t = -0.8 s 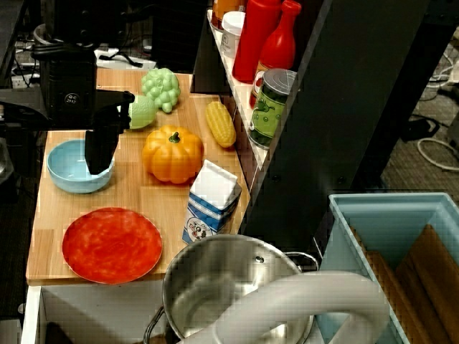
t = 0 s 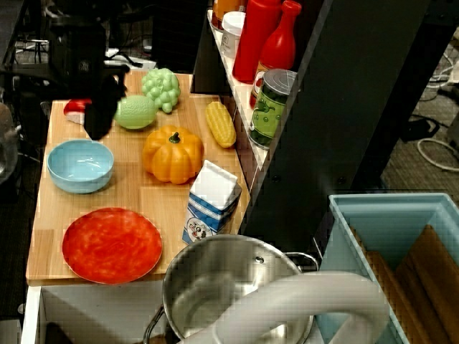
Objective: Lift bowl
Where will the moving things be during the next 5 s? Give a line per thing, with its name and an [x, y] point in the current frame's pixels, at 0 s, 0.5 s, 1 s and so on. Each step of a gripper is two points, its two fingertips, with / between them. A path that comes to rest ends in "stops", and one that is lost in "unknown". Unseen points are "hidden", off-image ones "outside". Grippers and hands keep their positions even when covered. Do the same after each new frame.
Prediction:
light blue bowl: [80, 166] [80, 166] [80, 166] [80, 166] [80, 166] [80, 167] [82, 169] [91, 159] [130, 109] [137, 97] [143, 84]
black robot gripper: [95, 139]/[31, 140] [81, 135]/[24, 139] [90, 149]/[30, 154] [94, 169]/[42, 174] [86, 179]/[34, 181] [72, 179]/[36, 182] [62, 179]/[40, 181] [69, 161]/[51, 162] [105, 101]/[87, 108] [111, 89]/[92, 95] [117, 77]/[98, 81]

